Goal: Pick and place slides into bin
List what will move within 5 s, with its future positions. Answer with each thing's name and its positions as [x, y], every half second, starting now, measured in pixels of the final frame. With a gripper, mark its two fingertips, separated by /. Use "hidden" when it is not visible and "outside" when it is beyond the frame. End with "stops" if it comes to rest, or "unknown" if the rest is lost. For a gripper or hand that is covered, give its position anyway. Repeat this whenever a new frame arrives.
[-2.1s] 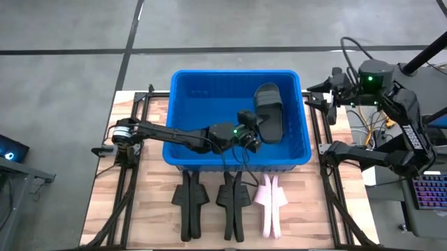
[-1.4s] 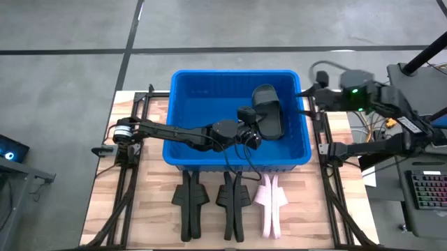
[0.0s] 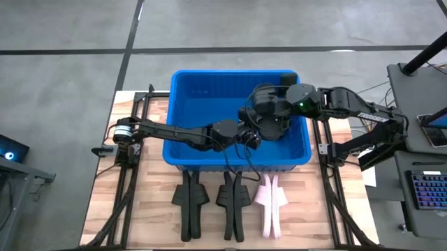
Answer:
black slide sandal: [269, 112] [270, 112] [271, 112] [272, 112] [273, 113] [275, 114] [278, 115] [280, 116] stops
robot's left gripper: [266, 114]/[265, 116] [266, 113]/[266, 117] [258, 104]/[262, 116] [242, 97]/[250, 112] [225, 88]/[233, 103] [228, 91]/[236, 106] stops
robot's right gripper: [267, 101]/[268, 95] [268, 97]/[268, 97] [274, 92]/[274, 92] [277, 92]/[277, 92] [275, 95]/[275, 95] [273, 100]/[273, 100] [273, 102]/[273, 102] [280, 100]/[279, 99] [282, 99]/[280, 96] [286, 99]/[282, 92] [288, 97]/[285, 89]

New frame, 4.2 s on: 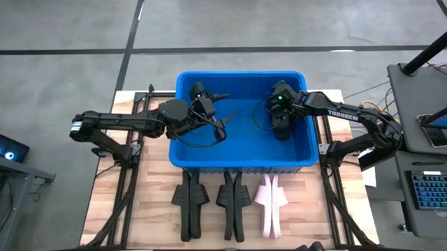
robot's left gripper: [229, 95]/[237, 109] [229, 95]/[237, 109] [229, 95]/[237, 109] [229, 95]/[237, 109] [229, 95]/[237, 109] [231, 98]/[238, 113] [233, 103]/[239, 118] [225, 100]/[232, 115] [209, 103]/[214, 118] [205, 105]/[209, 121] [205, 107]/[210, 122]
robot's right gripper: [283, 100]/[280, 95] [287, 99]/[284, 91] [288, 97]/[286, 89] [289, 103]/[289, 94] [288, 107]/[289, 98] [275, 109]/[277, 100] [300, 115]/[300, 106] [295, 130]/[291, 121] [285, 152]/[282, 144] [280, 188]/[280, 179] [291, 211]/[293, 201]

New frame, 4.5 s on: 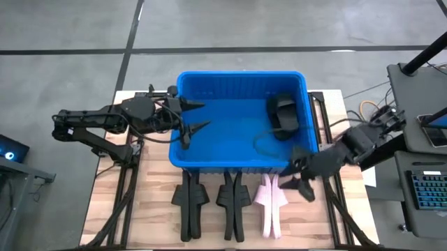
pink slide sandal: [278, 205] [278, 205] [278, 205] [278, 205] [278, 205] [278, 205] [278, 205] [279, 205] [281, 205] [287, 208] [293, 210]
robot's right gripper: [280, 188]/[280, 179] [291, 211]/[293, 201] [285, 214]/[288, 204] [289, 209]/[295, 200] [285, 208]/[291, 201] [283, 206]/[289, 199] [284, 201]/[290, 195] [287, 199]/[288, 199] [291, 202]/[291, 202] [296, 206]/[296, 206] [302, 205]/[302, 204]

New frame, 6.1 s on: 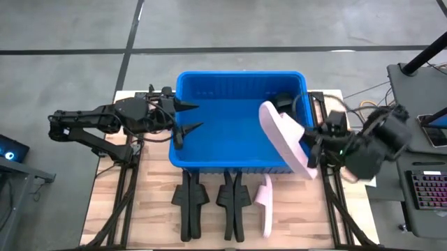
pink slide sandal: [287, 139] [277, 113] [266, 106] [258, 107] [257, 111] [259, 113] [262, 114] [264, 115] [260, 116] [257, 118] [256, 118]
robot's left gripper: [199, 106]/[203, 121] [193, 103]/[197, 118] [193, 103]/[197, 118] [187, 98]/[192, 112] [182, 94]/[188, 108] stops
robot's right gripper: [292, 129]/[292, 129] [282, 103]/[282, 103] [271, 97]/[271, 97] [263, 96]/[263, 96] [260, 103]/[260, 103] [265, 105]/[265, 105] [261, 104]/[261, 103] [262, 106]/[263, 106] [261, 106]/[261, 106] [261, 112]/[263, 107] [260, 120]/[262, 112]

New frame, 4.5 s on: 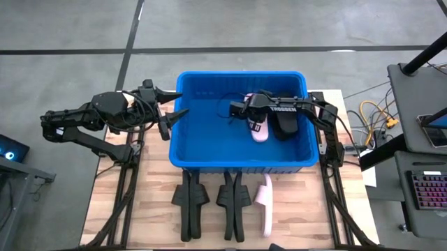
robot's left gripper: [183, 94]/[188, 108] [183, 94]/[188, 108] [182, 94]/[188, 108] [185, 96]/[191, 109] [181, 89]/[189, 102] [181, 88]/[189, 101] [192, 108]/[195, 123] [191, 109]/[194, 124] stops
robot's right gripper: [261, 112]/[263, 107] [260, 120]/[262, 112] [254, 110]/[256, 102] [227, 117]/[227, 110] [235, 125]/[234, 118] [239, 132]/[240, 126] [254, 177]/[254, 170] [263, 199]/[265, 187] [260, 213]/[262, 198] [257, 211]/[259, 198] [259, 204]/[260, 192]

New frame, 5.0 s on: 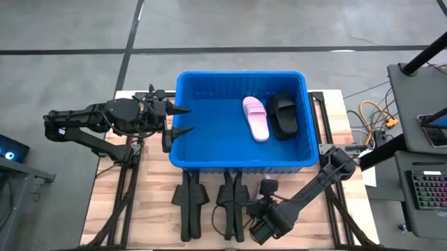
pink slide sandal: [265, 204] [267, 204] [267, 204] [271, 202] [275, 201] [277, 194] [273, 163] [267, 138] [263, 124] [262, 115] [259, 113]
robot's left gripper: [191, 111]/[194, 126] [191, 112]/[194, 127] [192, 114]/[195, 129] [190, 112]/[193, 127] [190, 111]/[192, 126] [190, 110]/[193, 125] [191, 107]/[194, 122] [189, 96]/[194, 111] [192, 95]/[197, 110] [193, 93]/[200, 107] [194, 93]/[201, 106]
robot's right gripper: [259, 204]/[260, 192] [263, 197]/[265, 187] [266, 193]/[266, 190] [274, 192]/[274, 192] [280, 196]/[280, 196] [278, 173]/[279, 173] [281, 133]/[281, 132] [273, 122]/[273, 122] [264, 112]/[264, 112] [262, 102]/[262, 102] [260, 101]/[260, 101]

